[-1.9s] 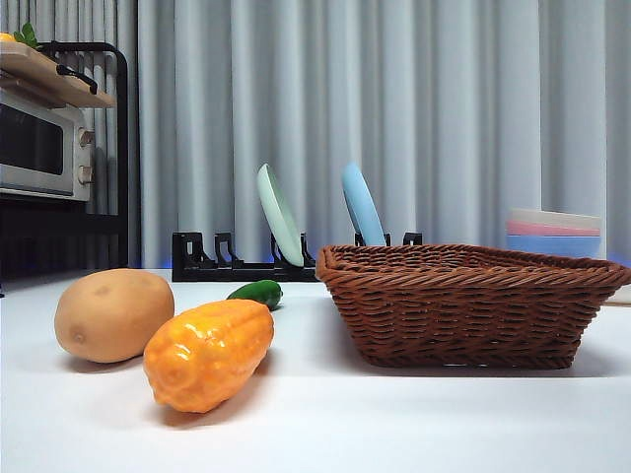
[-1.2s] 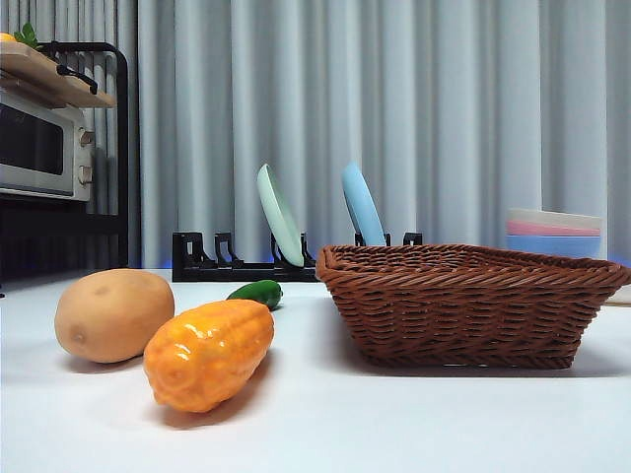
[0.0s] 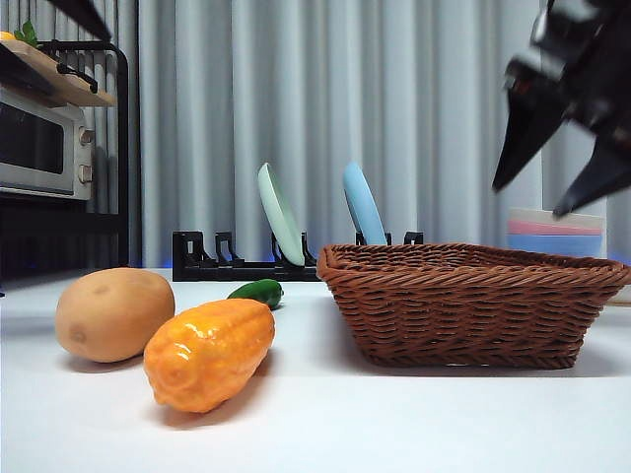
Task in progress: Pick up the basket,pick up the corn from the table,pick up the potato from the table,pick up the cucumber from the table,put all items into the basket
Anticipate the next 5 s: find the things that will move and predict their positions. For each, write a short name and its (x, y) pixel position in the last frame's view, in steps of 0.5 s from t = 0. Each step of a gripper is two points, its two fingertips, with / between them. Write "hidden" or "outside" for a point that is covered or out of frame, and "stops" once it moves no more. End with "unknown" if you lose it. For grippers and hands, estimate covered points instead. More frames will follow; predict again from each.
brown wicker basket: (473, 305) (481, 300) (495, 174) (506, 101) (504, 106) (399, 167) (367, 159) (417, 164) stops
green cucumber: (250, 299) (250, 299) (250, 299) (250, 299) (244, 264) (280, 4) (345, 136) (405, 148) stops
tan potato: (114, 315) (114, 315) (114, 315) (114, 315) (114, 315) (114, 315) (114, 315) (114, 315) (114, 315) (105, 309) (82, 76)
left gripper: (52, 92)/(108, 39) (69, 102)/(129, 45) (166, 209)/(228, 181) (219, 301)/(282, 298) (229, 270)/(253, 266) outside (310, 138)/(345, 133) outside (77, 289)/(180, 284) (72, 302)/(165, 309) outside
right gripper: (495, 189)/(555, 216) (508, 276)/(519, 280) (532, 149)/(541, 153) (548, 75)/(557, 80) (545, 81)/(554, 86) (425, 144)/(434, 148) (404, 133)/(413, 138) (446, 145)/(455, 150) stops

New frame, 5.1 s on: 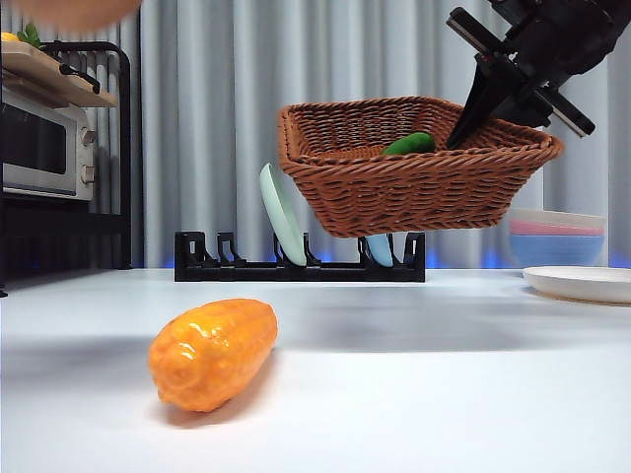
brown wicker basket: (420, 167) (390, 169) (392, 176) (400, 171) (427, 173) (428, 175) (426, 176) (411, 177) (399, 179) (389, 211) (366, 285)
green cucumber: (406, 149) (374, 149) (378, 154) (386, 151) (413, 154) (414, 156) (411, 156) (397, 155) (389, 156) (392, 157) hidden
tan potato: (77, 0) (282, 19) (300, 132) (315, 135) (344, 140) (344, 142) (340, 142) (325, 142) (312, 145) (314, 174) (303, 249)
glossy orange corn: (209, 355) (209, 355) (209, 355) (209, 355) (209, 355) (203, 343) (187, 312) hidden (329, 136) (318, 198) (298, 269)
left gripper: outside (257, 35)/(327, 20) (273, 136)/(339, 134) outside (40, 135)/(146, 135) (165, 334)/(274, 337) (175, 301)/(253, 308) outside (304, 114)/(371, 103) (292, 102)/(381, 69) outside
right gripper: (447, 147)/(456, 152) (416, 144)/(425, 149) (418, 149)/(427, 154) (426, 147)/(435, 152) (454, 150)/(462, 155) (454, 151)/(463, 156) (451, 151)/(459, 156) (436, 151)/(445, 156) (426, 151)/(435, 156) (425, 181)/(434, 186) (426, 203)/(444, 212)

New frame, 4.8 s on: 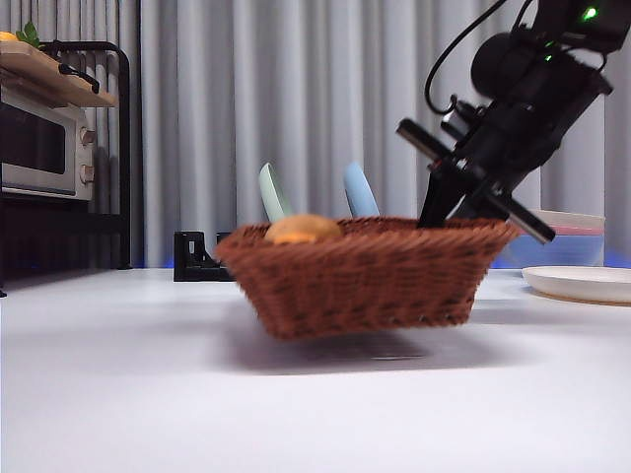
brown wicker basket: (367, 278) (365, 295) (364, 305) stops
tan potato: (304, 242) (301, 258) (300, 267) stops
glossy orange corn: (298, 261) (298, 279) (298, 290) stops
right gripper: (416, 242)/(427, 247) (439, 155)/(466, 168) (454, 101)/(490, 118) outside outside outside outside outside outside outside outside

